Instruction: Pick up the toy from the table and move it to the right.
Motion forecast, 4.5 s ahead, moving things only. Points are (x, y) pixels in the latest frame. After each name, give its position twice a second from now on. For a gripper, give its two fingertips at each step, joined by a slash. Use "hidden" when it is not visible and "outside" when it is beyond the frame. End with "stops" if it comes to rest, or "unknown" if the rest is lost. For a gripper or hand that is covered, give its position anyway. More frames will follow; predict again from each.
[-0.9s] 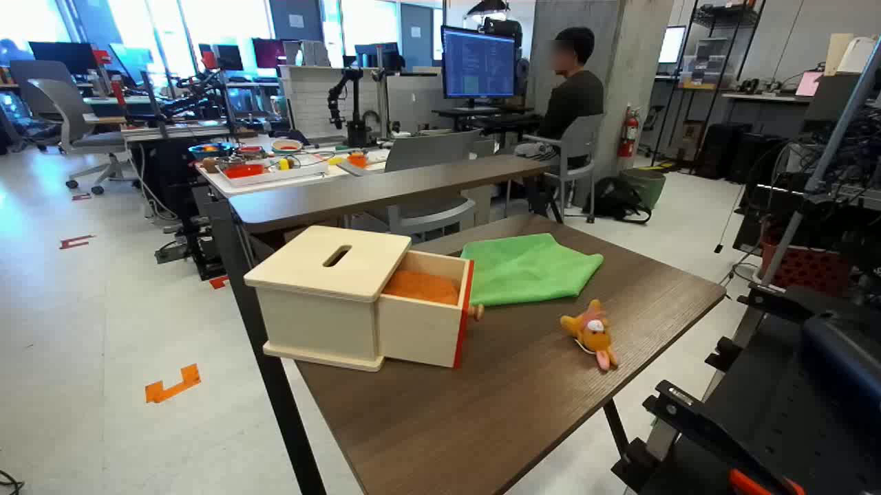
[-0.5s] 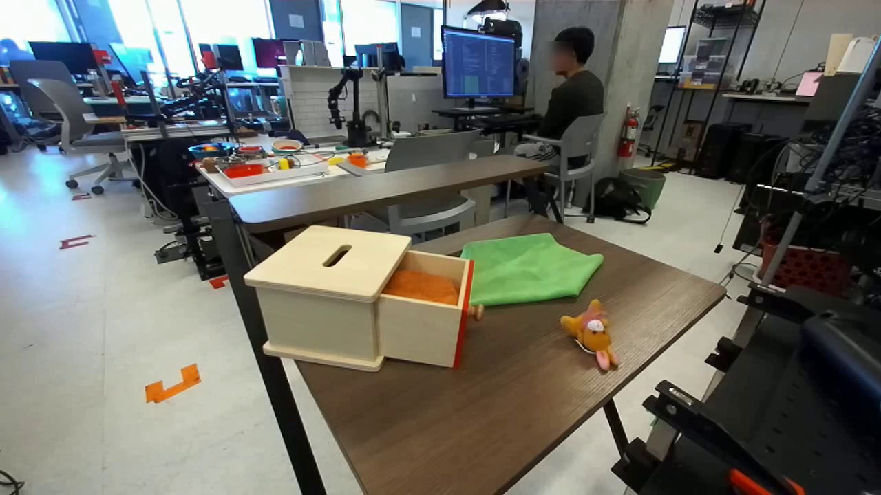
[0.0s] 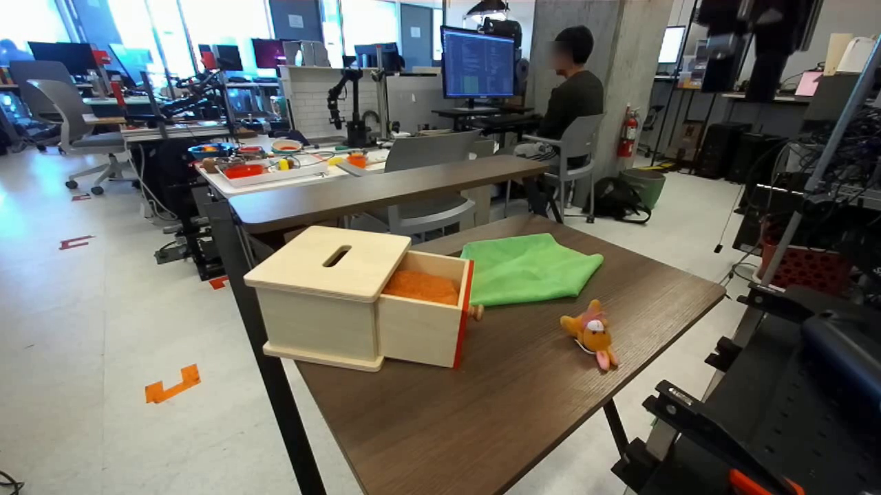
orange plush toy: (592, 334) (592, 334) (592, 334) (592, 334) (593, 325) (612, 274) (639, 246) (657, 249) (662, 259) (666, 268)
gripper: (760, 100)/(721, 93) (703, 218)/(660, 231) (654, 296)/(609, 315) (608, 325)/(567, 342) (592, 326)/(577, 332) (604, 278)/(597, 280) (640, 240)/(633, 242) (659, 259)/(652, 261) (677, 267)/(656, 271) (689, 231)/(644, 238)

